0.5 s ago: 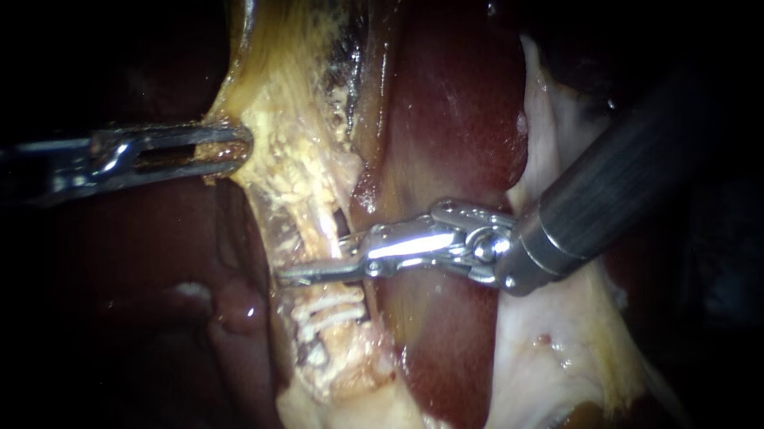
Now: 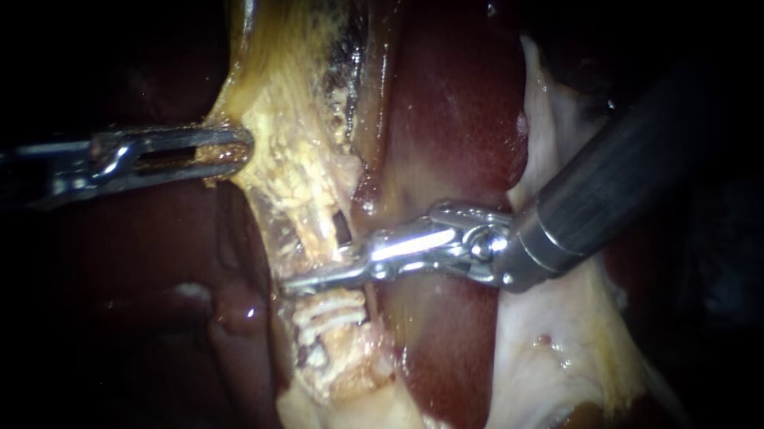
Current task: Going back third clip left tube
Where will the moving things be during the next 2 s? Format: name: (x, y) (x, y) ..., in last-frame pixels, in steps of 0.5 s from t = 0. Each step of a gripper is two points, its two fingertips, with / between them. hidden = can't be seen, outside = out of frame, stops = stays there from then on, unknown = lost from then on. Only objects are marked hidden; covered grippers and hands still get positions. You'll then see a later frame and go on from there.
white surgical clip: (314, 279) (315, 273) (315, 267) (318, 266) (321, 265)
right gripper: (282, 287)/(286, 279) (315, 312)/(313, 275) (349, 337)/(340, 272) (397, 312)/(385, 241) (445, 287)/(430, 211)

